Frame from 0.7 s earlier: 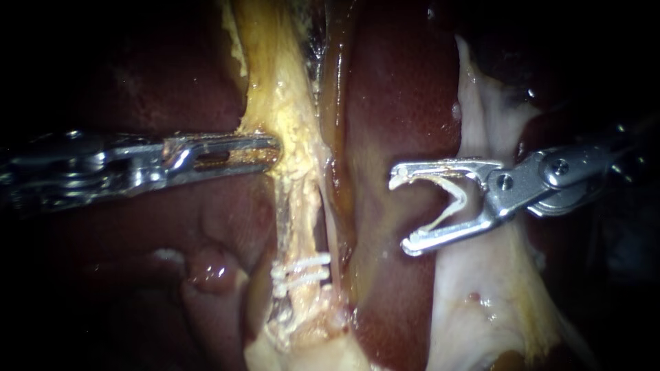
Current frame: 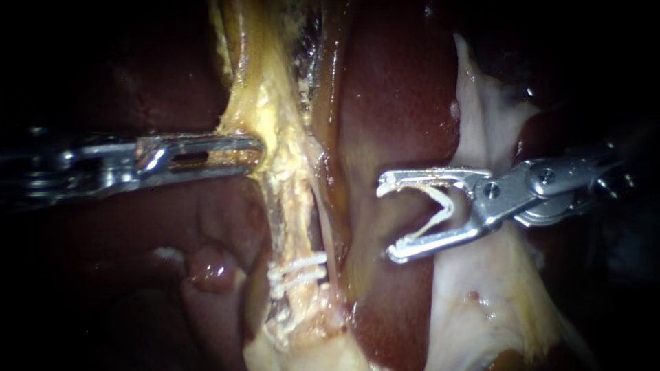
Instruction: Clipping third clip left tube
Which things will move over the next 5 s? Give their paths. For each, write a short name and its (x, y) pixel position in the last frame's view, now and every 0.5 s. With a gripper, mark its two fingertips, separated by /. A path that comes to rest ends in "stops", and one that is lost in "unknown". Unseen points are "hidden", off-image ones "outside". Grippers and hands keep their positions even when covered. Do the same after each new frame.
white surgical clip: (417, 212) (380, 221) (343, 229) (314, 240) (299, 247) (292, 249) (293, 252) (283, 253) (272, 244) (267, 232) (263, 232)
yellowish tissue tube: (290, 206) (281, 206) (272, 206) (268, 206) stops
left gripper: (259, 144)/(260, 161) (246, 143)/(246, 160) (232, 142)/(232, 160) (227, 141)/(227, 160) (226, 139)/(226, 157) (225, 136)/(225, 154) (222, 132)/(222, 150) (227, 133)/(227, 150) (233, 139)/(233, 156) (236, 144)/(236, 161) (238, 145)/(237, 163)
right gripper: (379, 179)/(390, 255) (343, 193)/(353, 257) (306, 207)/(316, 260) (284, 221)/(290, 271) (272, 229)/(276, 280) (265, 232)/(270, 282) (266, 235)/(273, 286) (256, 236)/(263, 287) (247, 229)/(249, 272) (244, 221)/(241, 253) (237, 229)/(232, 249)

